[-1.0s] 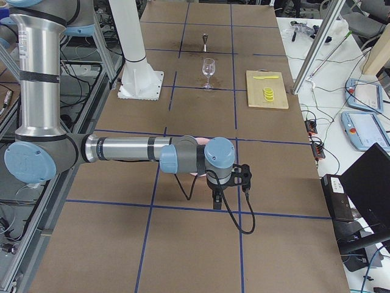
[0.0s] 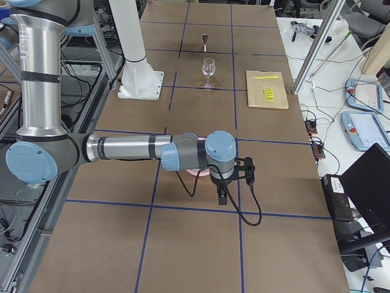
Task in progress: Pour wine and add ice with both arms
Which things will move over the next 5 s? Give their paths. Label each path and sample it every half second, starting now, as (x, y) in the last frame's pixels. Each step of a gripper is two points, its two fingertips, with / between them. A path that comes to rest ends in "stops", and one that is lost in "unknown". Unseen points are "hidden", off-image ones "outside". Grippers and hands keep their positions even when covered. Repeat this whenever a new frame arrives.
robot's left gripper: outside outside (202, 14)/(203, 17) (194, 28)/(195, 31) (193, 31)/(194, 35) (197, 34)/(198, 39) (199, 36)/(200, 42) (200, 40)/(201, 46) (202, 39)/(203, 45) (204, 39)/(205, 44) (205, 41)/(206, 44)
robot's right gripper: (221, 178)/(222, 200) (222, 178)/(223, 200) (223, 175)/(223, 197) (224, 172)/(224, 194) (224, 169)/(223, 190) stops

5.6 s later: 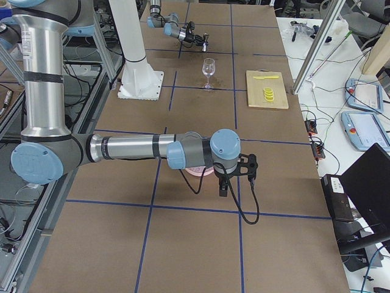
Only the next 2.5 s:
steel jigger: (205, 43) (208, 39) (210, 34) (212, 33) (213, 34) (215, 35)
robot's left gripper: (206, 43)/(206, 44) (208, 40)/(208, 41) (212, 33)/(213, 34) (215, 33)/(215, 35) (218, 33)/(218, 35) (218, 35)/(217, 37)
robot's right gripper: (225, 169)/(224, 190) (224, 169)/(223, 191) (225, 167)/(223, 189) (225, 168)/(223, 189) (225, 167)/(224, 188) (227, 160)/(226, 181)

